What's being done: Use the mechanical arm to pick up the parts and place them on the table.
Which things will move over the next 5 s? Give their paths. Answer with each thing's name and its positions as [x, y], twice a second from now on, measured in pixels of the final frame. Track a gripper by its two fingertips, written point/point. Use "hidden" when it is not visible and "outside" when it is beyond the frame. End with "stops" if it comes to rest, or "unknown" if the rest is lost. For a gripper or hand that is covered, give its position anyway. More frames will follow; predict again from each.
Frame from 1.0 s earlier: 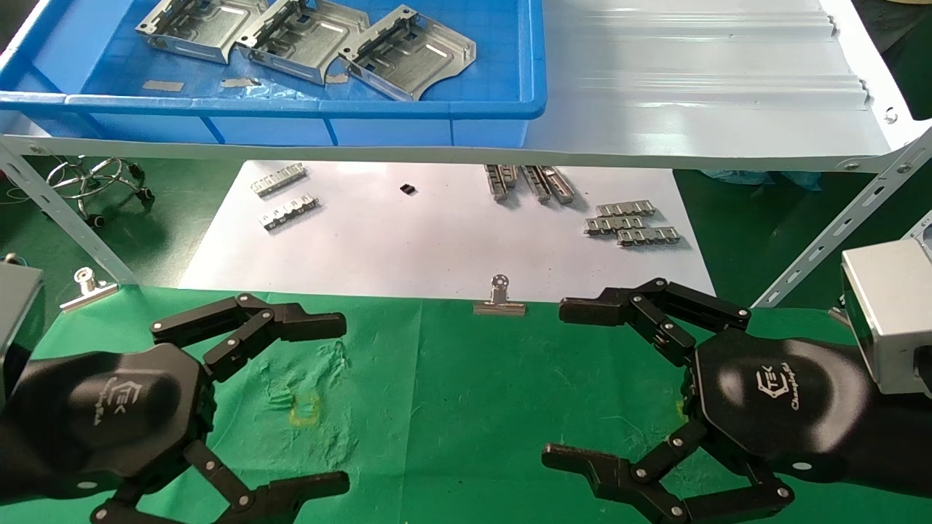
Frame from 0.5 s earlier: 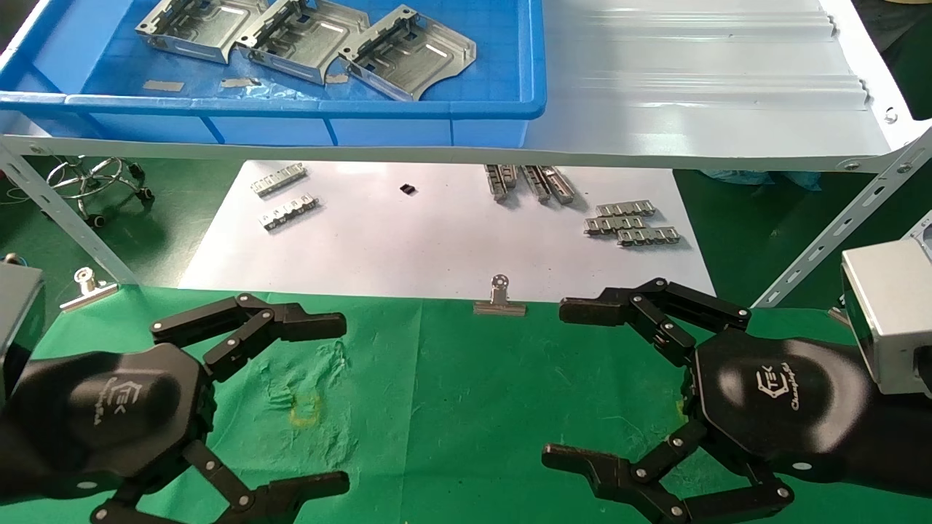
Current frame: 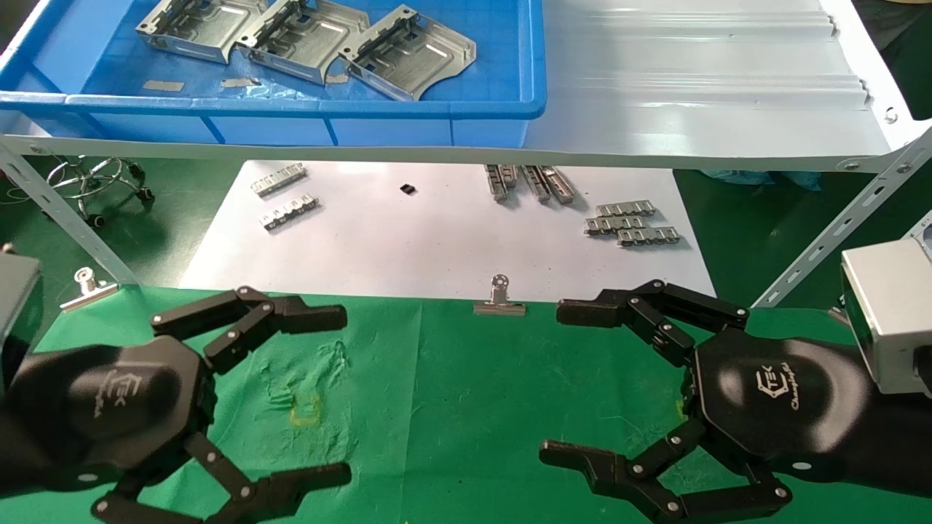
silver metal bracket plate: [303, 38] [303, 38] [303, 38] [303, 38] [303, 38] [303, 38] [302, 35] [301, 32] [300, 28] [294, 18] [306, 11]
robot's left gripper: [327, 446]/[326, 328] [383, 274]/[360, 196] [362, 160]/[329, 92] [328, 44]/outside [297, 13]/outside [277, 9]/outside [287, 34]/[233, 7] [286, 34]/[244, 12] [277, 28]/[258, 18] [268, 7]/[259, 3] outside
robot's right gripper: [504, 459]/[516, 322] [495, 441]/[506, 333] [486, 409]/[492, 357] [485, 388]/[486, 375] stops

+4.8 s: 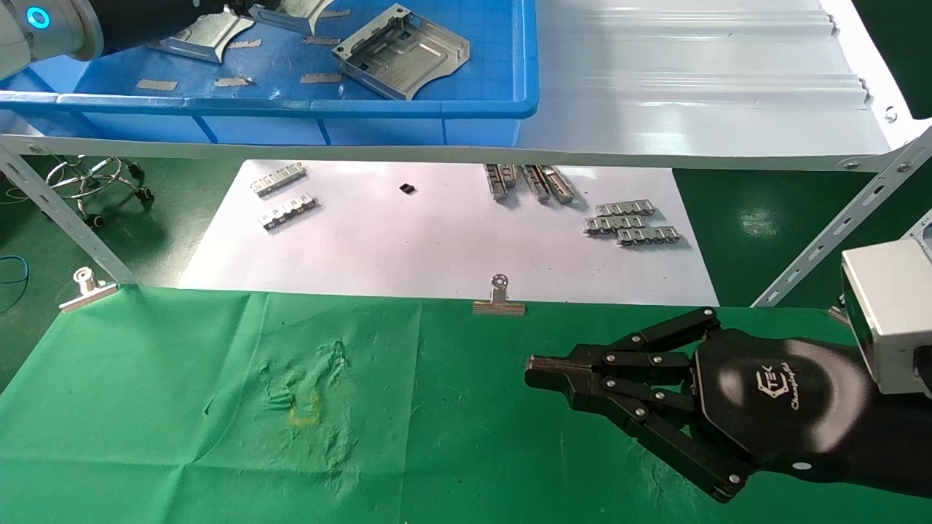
silver metal bracket plate: [288, 3] [332, 22] [320, 163] [300, 364] [296, 406] [296, 429] [299, 425] stops
robot's left gripper: outside outside [304, 126]/[300, 113] [300, 311]/[301, 300] [295, 395]/[297, 385] [299, 405]/[300, 396] [304, 402]/[305, 391] [306, 390]/[309, 365] [319, 389]/[320, 331] [329, 399]/[326, 319] [330, 411]/[326, 320]
robot's right gripper: [485, 385]/[486, 378] [485, 385]/[486, 378] [485, 385]/[486, 378] [485, 385]/[486, 378] [485, 385]/[486, 378] [485, 385]/[486, 378] [485, 385]/[486, 378] [485, 385]/[486, 378] [485, 386]/[486, 377] [485, 401]/[489, 363] [492, 434]/[502, 338]

